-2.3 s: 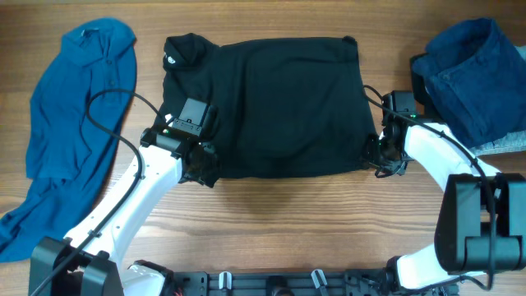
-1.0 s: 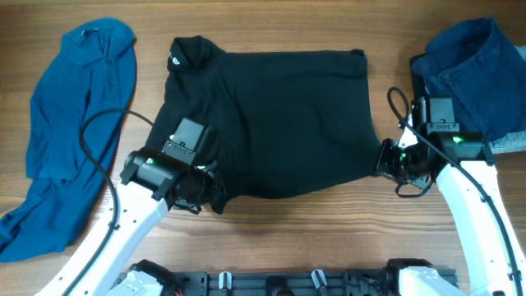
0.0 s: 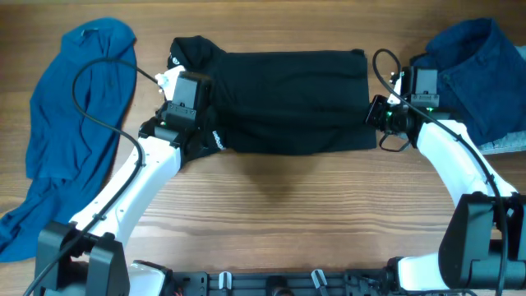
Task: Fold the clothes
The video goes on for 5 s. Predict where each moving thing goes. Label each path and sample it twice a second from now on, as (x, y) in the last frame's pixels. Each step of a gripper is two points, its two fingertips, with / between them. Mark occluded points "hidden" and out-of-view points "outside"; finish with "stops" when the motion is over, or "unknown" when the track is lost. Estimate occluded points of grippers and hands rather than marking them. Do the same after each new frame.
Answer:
robot's left gripper: (195, 107)/(195, 106) (200, 110)/(200, 110) (179, 109)/(216, 97) (173, 53)/(216, 45) (167, 43)/(202, 41) (179, 58)/(203, 58) (188, 57)/(197, 57) (188, 59)/(188, 59) (175, 34)/(175, 34) (177, 36)/(177, 36) (177, 43)/(177, 43)
robot's right gripper: (372, 115)/(372, 115) (372, 112)/(373, 112) (353, 110)/(384, 124) (356, 62)/(392, 68) (355, 51)/(392, 54) (354, 53)/(390, 55) (354, 53)/(390, 55) (354, 54)/(388, 56) (351, 46)/(380, 47) (343, 59)/(367, 60) (348, 54)/(348, 55)

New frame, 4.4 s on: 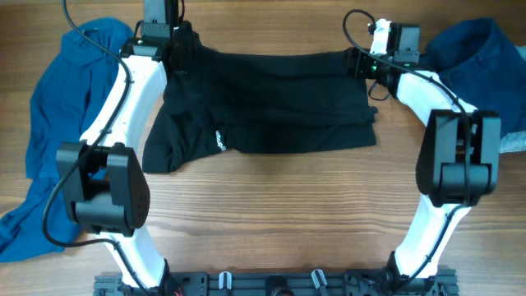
black polo shirt: (261, 104) (260, 104) (259, 107) (259, 111) (259, 112) (259, 112) (259, 113) (258, 116) (258, 118) stops
robot's left gripper: (176, 35)/(176, 35) (177, 40)/(177, 40) (175, 61)/(175, 61) (172, 56)/(172, 56) (177, 57)/(177, 57) (177, 57)/(177, 57) (177, 56)/(177, 56) (177, 53)/(177, 53) (170, 70)/(170, 70) (176, 101)/(178, 101) (141, 117)/(183, 112)
robot's right gripper: (344, 58)/(370, 60) (345, 59)/(346, 59) (372, 65)/(372, 65) (381, 67)/(384, 68) (339, 54)/(355, 54) (337, 68)/(352, 67) (345, 71)/(346, 71) (355, 55)/(355, 55) (373, 75)/(373, 75) (373, 96)/(373, 96) (362, 99)/(395, 107)

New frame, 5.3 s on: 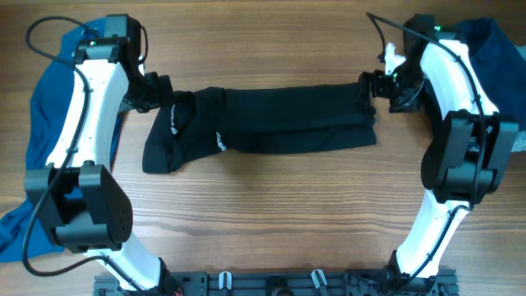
black polo shirt: (258, 123) (274, 121) (290, 119) (302, 116) (288, 120) (276, 124) stops
robot's left gripper: (126, 111)/(167, 102) (118, 96)/(160, 84) (118, 96)/(160, 84) (118, 91)/(160, 79) (118, 90)/(160, 78) (118, 88)/(160, 76) (118, 88)/(160, 76) (118, 88)/(160, 76) (119, 88)/(160, 76) (172, 130)/(204, 114) (192, 145)/(217, 131)
robot's right gripper: (355, 104)/(388, 111) (344, 112)/(363, 116) (364, 121)/(364, 121) (395, 85)/(396, 85) (334, 102)/(336, 102) (303, 112)/(325, 111) (312, 120)/(332, 119) (294, 132)/(311, 130) (278, 115)/(297, 114) (323, 92)/(344, 96) (330, 93)/(351, 96)

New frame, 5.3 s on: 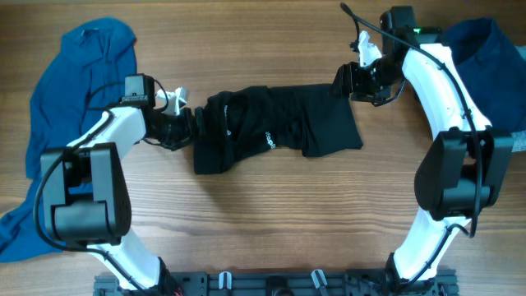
black polo shirt: (275, 125) (279, 123) (281, 120) (282, 115) (282, 110) (283, 109) (282, 110) (282, 111) (282, 110) (286, 108) (293, 105)
robot's left gripper: (200, 138)/(220, 128) (226, 125)/(237, 120) (200, 107)/(200, 107) (222, 91)/(222, 91) (285, 93)/(285, 93) (310, 88)/(340, 98) (259, 36)/(294, 40) (189, 84)/(227, 78) (182, 85)/(221, 79) (182, 89)/(221, 83) (182, 90)/(221, 84)
robot's right gripper: (331, 94)/(352, 98) (331, 96)/(352, 100) (332, 98)/(353, 101) (321, 98)/(343, 100) (329, 80)/(349, 82) (386, 44)/(412, 48) (366, 64)/(393, 68) (306, 92)/(329, 92) (303, 89)/(305, 89) (319, 59)/(320, 59) (332, 71)/(363, 78)

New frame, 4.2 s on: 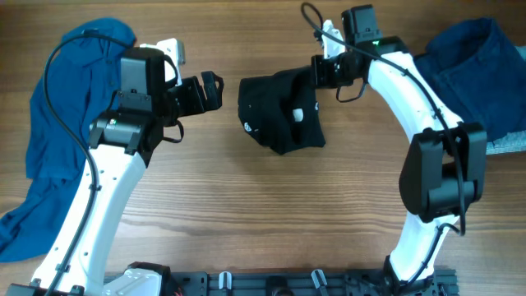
black polo shirt: (283, 110) (290, 107) (296, 103) (299, 102) (300, 102) (302, 102) stops
robot's left gripper: (182, 88)/(221, 82) (182, 89)/(221, 83) (181, 91)/(221, 85) (178, 93)/(218, 87) (178, 93)/(218, 87) (178, 93)/(218, 87) (177, 94)/(217, 88) (175, 94)/(215, 88) (175, 94)/(215, 88) (174, 94)/(215, 88) (176, 99)/(216, 92)
robot's right gripper: (306, 77)/(306, 77) (339, 58)/(345, 59) (323, 86)/(348, 86) (321, 110)/(321, 110) (335, 123)/(336, 123) (312, 118)/(315, 118) (325, 134)/(325, 134) (315, 132)/(335, 130) (279, 131)/(293, 125) (319, 131)/(327, 131) (320, 127)/(341, 129)

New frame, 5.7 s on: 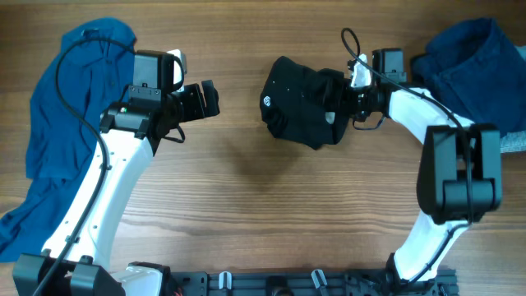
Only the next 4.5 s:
black polo shirt: (304, 103) (293, 103) (365, 53) (474, 45) (489, 57) (487, 59) (486, 62) stops
robot's right gripper: (312, 96)/(336, 107) (307, 104)/(308, 105) (370, 42)/(371, 43) (507, 30)/(508, 31) (512, 45)/(512, 46) (509, 66)/(507, 68) outside/(523, 105) outside outside (507, 25)/outside

